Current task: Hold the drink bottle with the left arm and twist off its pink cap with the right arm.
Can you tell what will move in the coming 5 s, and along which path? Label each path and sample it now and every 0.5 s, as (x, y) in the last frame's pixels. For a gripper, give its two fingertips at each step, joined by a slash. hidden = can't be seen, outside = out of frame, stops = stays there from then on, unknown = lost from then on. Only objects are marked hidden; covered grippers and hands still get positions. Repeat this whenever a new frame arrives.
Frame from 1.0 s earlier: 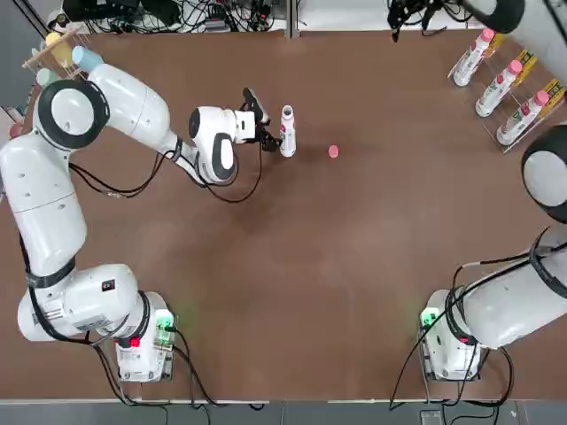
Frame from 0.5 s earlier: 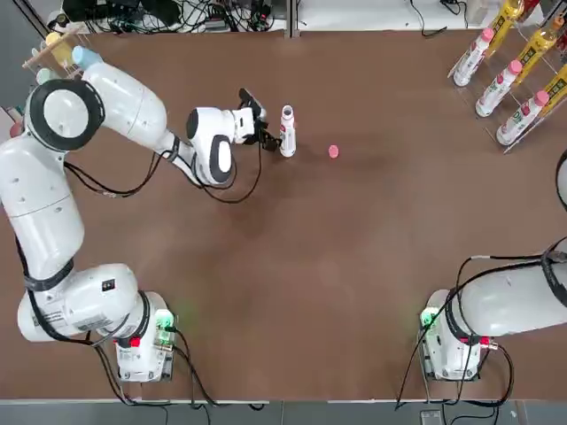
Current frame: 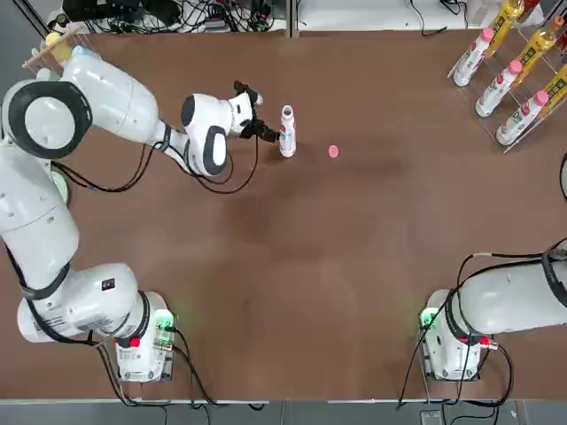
left gripper: (277, 139)/(279, 134) (266, 122)/(269, 117) (257, 97)/(259, 92) (227, 65)/(230, 59) (167, 35)/(173, 31) outside outside outside outside outside outside

